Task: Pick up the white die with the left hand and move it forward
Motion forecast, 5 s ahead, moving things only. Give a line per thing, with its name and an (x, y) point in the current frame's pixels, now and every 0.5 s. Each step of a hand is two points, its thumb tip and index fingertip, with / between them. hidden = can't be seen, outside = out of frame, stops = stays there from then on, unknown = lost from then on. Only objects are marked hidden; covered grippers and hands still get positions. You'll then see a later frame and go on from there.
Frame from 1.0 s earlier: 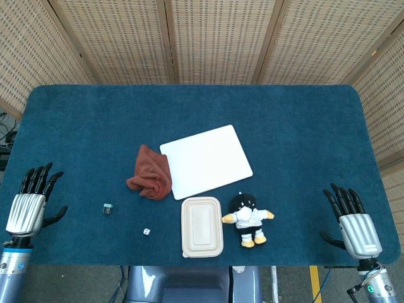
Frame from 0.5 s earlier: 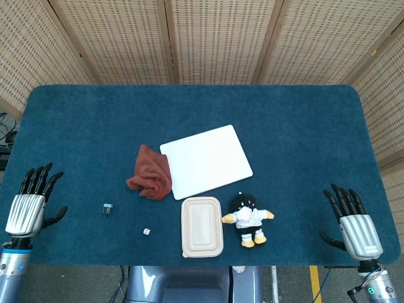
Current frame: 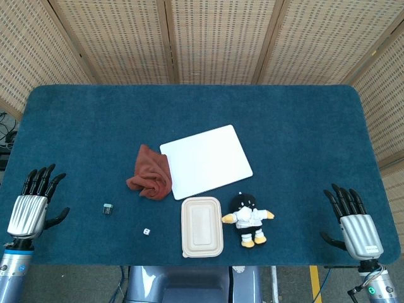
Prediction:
white die: (146, 232) (146, 232) (146, 232) (146, 232) (146, 232) (146, 232) (146, 232) (146, 232) (146, 232) (143, 232) (140, 209)
left hand: (69, 208)/(66, 174) (87, 216)/(91, 183) (107, 224)/(114, 202) (121, 228)/(130, 210) (131, 233)/(140, 217) (140, 235)/(150, 220) (142, 236)/(151, 222) (144, 235)/(149, 225) (144, 236)/(148, 228) (141, 235)/(145, 229) (140, 213)/(141, 206)
right hand: (321, 232)/(324, 190) (324, 231)/(330, 189) (325, 230)/(332, 188) (328, 229)/(334, 186) (330, 229)/(338, 186) (331, 228)/(341, 185) stops

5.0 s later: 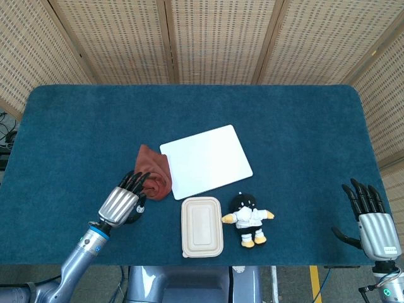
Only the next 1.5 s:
white die: (140, 209) (131, 174) (124, 155) (153, 135)
left hand: (140, 213)/(141, 206) (131, 177)/(132, 170) (124, 160)/(124, 151) (119, 160)/(123, 136)

